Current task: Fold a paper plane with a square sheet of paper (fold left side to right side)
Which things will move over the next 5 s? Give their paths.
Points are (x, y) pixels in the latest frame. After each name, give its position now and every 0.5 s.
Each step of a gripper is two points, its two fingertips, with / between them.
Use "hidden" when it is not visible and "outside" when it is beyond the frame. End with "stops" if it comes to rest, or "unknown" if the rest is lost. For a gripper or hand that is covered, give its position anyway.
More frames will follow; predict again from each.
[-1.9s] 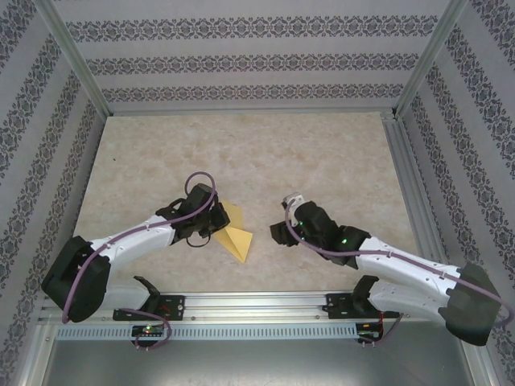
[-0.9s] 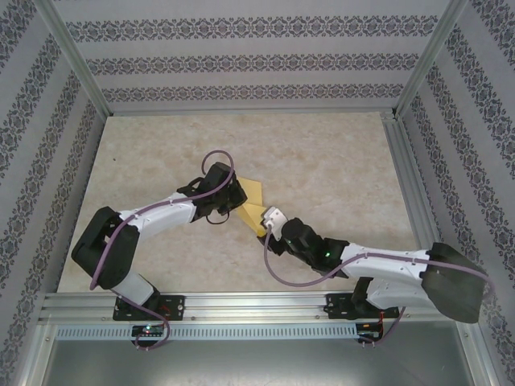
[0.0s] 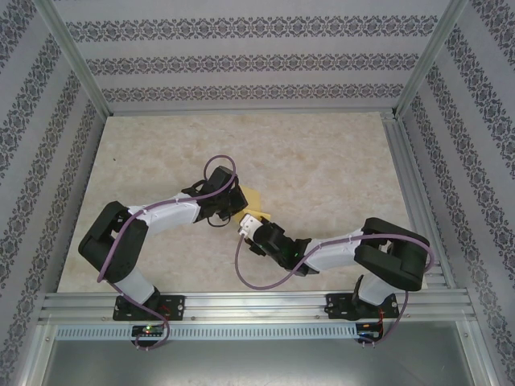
robot's left gripper: (243, 206)/(244, 205) (245, 208)/(246, 207) (243, 210)/(248, 206) (226, 199)/(245, 188) (210, 205)/(218, 198) (237, 208)/(242, 204) (238, 208)/(242, 205) (242, 218)/(246, 216) (247, 218)/(250, 216) stops
robot's right gripper: (249, 233)/(256, 223) (250, 231)/(256, 224) (253, 229)/(256, 226) (255, 228)/(257, 226) (255, 225)/(257, 223) (259, 225)/(261, 223) (259, 225)/(261, 224) (257, 228)/(260, 226) (256, 225)/(259, 224) (254, 228)/(260, 224) (255, 224)/(265, 220)

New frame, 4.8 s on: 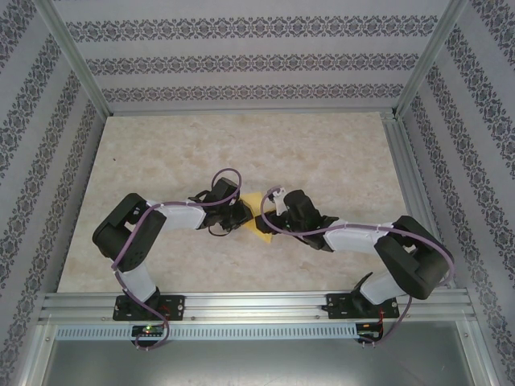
robot's right gripper: (255, 220)/(265, 216) (256, 227)/(267, 224) (255, 229)/(265, 227) (250, 230)/(260, 227) (252, 228)/(263, 226) (253, 231)/(263, 229) (254, 234)/(264, 232) (253, 234)/(261, 232) (253, 232)/(259, 230) (256, 230)/(258, 229) (259, 229)/(261, 229)

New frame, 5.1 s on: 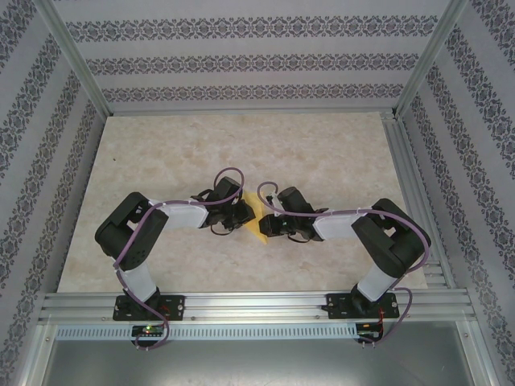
robot's right gripper: (259, 228)/(260, 228) (257, 229)/(258, 229) (257, 229)/(258, 229) (257, 230)/(258, 230) (255, 230)/(258, 230) (263, 216)/(270, 216) (260, 215)/(265, 217) (257, 213)/(259, 213) (261, 211)/(261, 211) (261, 212)/(261, 212) (261, 210)/(265, 212)

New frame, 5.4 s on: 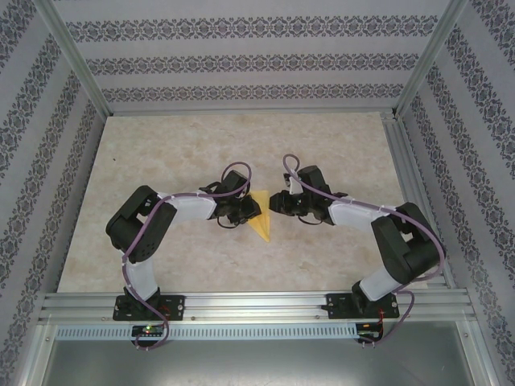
robot's left gripper: (254, 217)/(258, 215) (254, 218)/(258, 215) (254, 218)/(258, 215) (254, 218)/(258, 215) (252, 218)/(258, 214) (256, 200)/(256, 200) (262, 215)/(263, 215) (263, 216)/(263, 215) (262, 216)/(262, 216) (258, 208)/(258, 207) (253, 192)/(253, 191)
robot's right gripper: (267, 206)/(270, 207) (259, 228)/(261, 228) (262, 230)/(264, 230) stops

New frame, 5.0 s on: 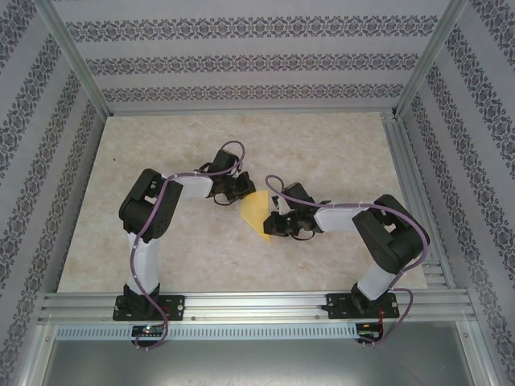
robot's left gripper: (253, 192)/(253, 191) (246, 179)/(247, 179) (237, 169)/(238, 168) (262, 202)/(263, 202) stops
robot's right gripper: (264, 232)/(266, 233) (264, 232)/(266, 232) (264, 232)/(266, 232) (264, 232)/(266, 232) (264, 230)/(266, 231) (261, 228)/(262, 228) (263, 231)/(264, 231) (266, 235)/(268, 235) (267, 237)/(269, 237) (269, 240)/(271, 241) (275, 246)/(278, 247)

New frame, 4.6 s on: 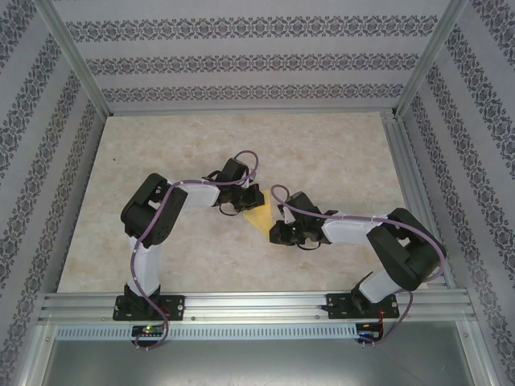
robot's left gripper: (262, 204)/(263, 204) (262, 204)/(263, 204) (262, 204)/(263, 204) (262, 204)/(263, 204) (262, 204)/(263, 203) (262, 204)/(263, 203) (263, 199)/(265, 198) (264, 168)/(273, 165) (246, 203)/(255, 198) (253, 203)/(259, 199) (261, 199)/(261, 198)
robot's right gripper: (270, 241)/(272, 241) (273, 241)/(275, 241) (261, 225)/(263, 226) (259, 222)/(261, 222) (259, 223)/(261, 223) (264, 240)/(266, 240) (276, 244)/(281, 244) (284, 217)/(292, 219) (282, 208)/(290, 211) (285, 209)/(293, 211) (287, 210)/(294, 213)

